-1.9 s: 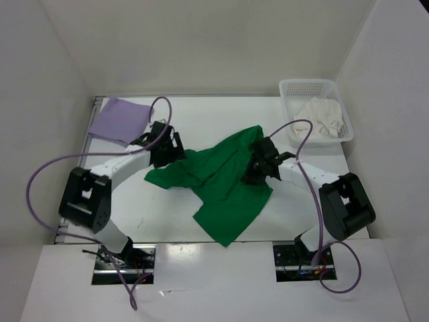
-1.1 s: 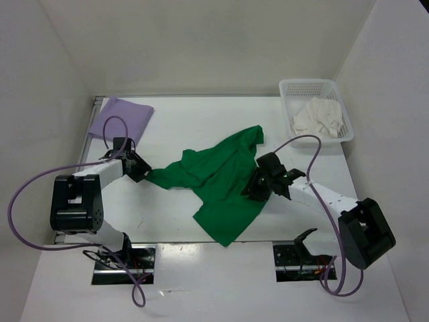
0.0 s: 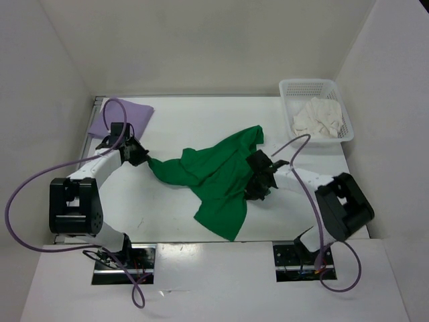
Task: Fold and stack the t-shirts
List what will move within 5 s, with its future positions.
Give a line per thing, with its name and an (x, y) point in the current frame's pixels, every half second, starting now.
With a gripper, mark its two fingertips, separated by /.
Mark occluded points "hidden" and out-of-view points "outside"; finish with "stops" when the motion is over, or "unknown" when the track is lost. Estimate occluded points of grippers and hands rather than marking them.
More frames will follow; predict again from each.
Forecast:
green t-shirt: (217, 179) (212, 152) (210, 144) (210, 144) (212, 122) (219, 121) (216, 110) (210, 102) (210, 114) (212, 123) (214, 132)
robot's left gripper: (149, 157)/(149, 157) (131, 145)/(131, 145) (134, 156)/(134, 156) (138, 153)/(138, 153) (132, 108)/(132, 108) (112, 69)/(112, 69) (127, 88)/(127, 88) (110, 56)/(110, 56) (125, 165)/(126, 144) (137, 174)/(142, 165) (143, 169)/(144, 168)
robot's right gripper: (247, 198)/(247, 198) (267, 151)/(273, 155) (252, 169)/(260, 174) (242, 170)/(242, 170) (255, 97)/(255, 97) (307, 30)/(307, 30) (259, 62)/(259, 62) (279, 25)/(279, 25) (264, 174)/(264, 174) stops

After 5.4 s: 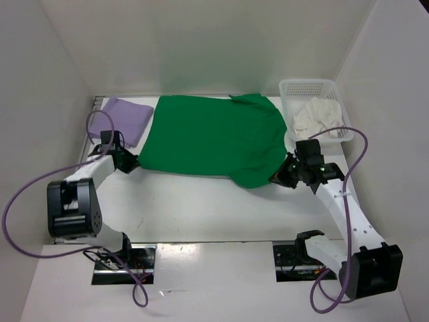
green t-shirt: (216, 138) (213, 148) (214, 144) (214, 139) (214, 138) (214, 138) (214, 142) (213, 151) (212, 156) (212, 160) (212, 160)
robot's left gripper: (138, 164)/(138, 164) (133, 179)/(133, 179) (138, 156)/(138, 156) (143, 144)/(143, 144) (134, 156)/(144, 144) (139, 166)/(144, 161) (141, 162)/(141, 161) (137, 177)/(137, 177) (130, 196)/(142, 179) (141, 148)/(146, 144) (145, 143)/(151, 137)
robot's right gripper: (270, 179)/(270, 179) (273, 196)/(273, 196) (277, 161)/(277, 161) (275, 134)/(275, 134) (272, 133)/(276, 136) (272, 166)/(279, 172) (278, 172)/(281, 175) (281, 183)/(281, 183) (279, 177)/(287, 186) (262, 142)/(262, 142) (252, 153)/(252, 153)

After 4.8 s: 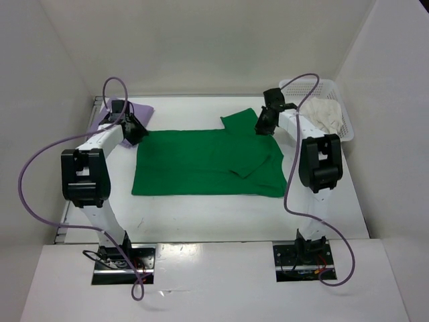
green t-shirt: (212, 160) (212, 160) (212, 160) (212, 160) (212, 159) (212, 158) (215, 166) (215, 174) (216, 177) stops
robot's left gripper: (142, 139)/(148, 134) (160, 154)/(167, 149) (183, 175)/(191, 172) (184, 178)/(192, 175) (183, 177)/(191, 174) (198, 180)/(206, 178) (206, 194)/(214, 192) (189, 180)/(197, 177) (196, 197)/(208, 190) (195, 175)/(203, 171) (150, 151)/(151, 150)
robot's right gripper: (257, 133)/(257, 133) (251, 178)/(253, 178) (242, 177)/(246, 179) (240, 174)/(242, 175) (229, 146)/(234, 149) (244, 173)/(244, 173) (263, 196)/(263, 196) (261, 175)/(261, 175) (224, 183)/(227, 185) (219, 172)/(219, 172) (229, 150)/(229, 150)

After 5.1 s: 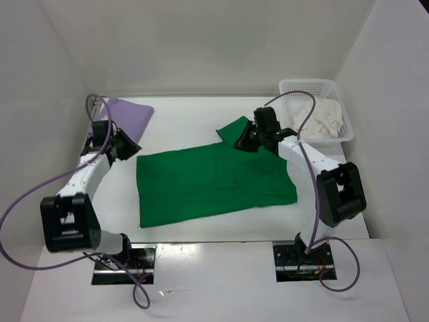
green t-shirt: (216, 177) (216, 177) (216, 177) (216, 177) (216, 177) (216, 177) (216, 177) (216, 177) (215, 176) (215, 183) (215, 188)
robot's left gripper: (138, 150)/(141, 148) (129, 163)/(136, 156) (136, 156)/(141, 152) (134, 156)/(137, 153) (139, 155)/(140, 154) (140, 154)/(140, 154) (139, 154)/(139, 154) (139, 154)/(139, 154) (136, 147)/(136, 147) (137, 156)/(137, 156) (135, 167)/(135, 167)
robot's right gripper: (233, 146)/(233, 147) (235, 138)/(237, 139) (230, 141)/(233, 142) (228, 134)/(232, 136) (240, 118)/(245, 121) (241, 110)/(247, 113) (239, 115)/(244, 117) (242, 117)/(242, 117) (252, 124)/(252, 124) (272, 150)/(272, 150) (287, 162)/(287, 162)

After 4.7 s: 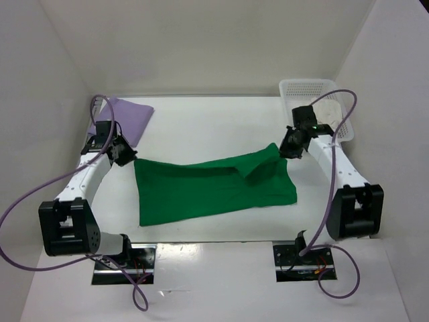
green t-shirt: (214, 187) (216, 188) (216, 188) (210, 181) (201, 172) (195, 165) (195, 164) (195, 163) (192, 158) (192, 158) (198, 158)
robot's left gripper: (135, 157)/(135, 157) (135, 171)/(135, 170) (133, 164)/(136, 162) (165, 181)/(168, 178) (171, 166)/(178, 162) (170, 172)/(179, 168) (169, 170)/(175, 167) (169, 174)/(175, 171) (171, 174)/(179, 170) (168, 173)/(177, 169) (167, 175)/(176, 171)
robot's right gripper: (281, 156)/(281, 156) (288, 166)/(288, 166) (276, 169)/(276, 169) (256, 175)/(256, 175) (219, 126)/(219, 126) (216, 120)/(218, 120) (241, 157)/(241, 157) (244, 140)/(244, 140) (231, 129)/(236, 132) (201, 201)/(208, 203) (194, 195)/(194, 195)

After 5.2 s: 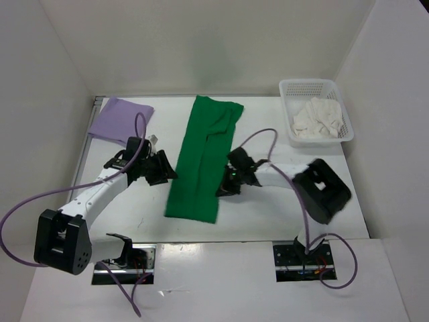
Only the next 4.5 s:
green t-shirt: (203, 158) (215, 160) (215, 160) (215, 160) (215, 160) (214, 163) (217, 154) (219, 145) stops
robot's left gripper: (169, 181)/(178, 177) (181, 208)/(190, 206) (183, 220)/(193, 216) (186, 216)/(194, 213) (187, 217)/(196, 213) (191, 220)/(191, 220) (187, 198)/(187, 198) (191, 148)/(191, 148) (187, 149)/(194, 146) (202, 177)/(208, 175)
robot's right gripper: (216, 194)/(216, 194) (239, 205)/(246, 210) (239, 219)/(245, 223) (235, 219)/(240, 222) (235, 216)/(240, 220) (234, 224)/(234, 224) (238, 197)/(238, 197) (241, 153)/(241, 153) (241, 145)/(245, 148) (233, 175)/(233, 175)

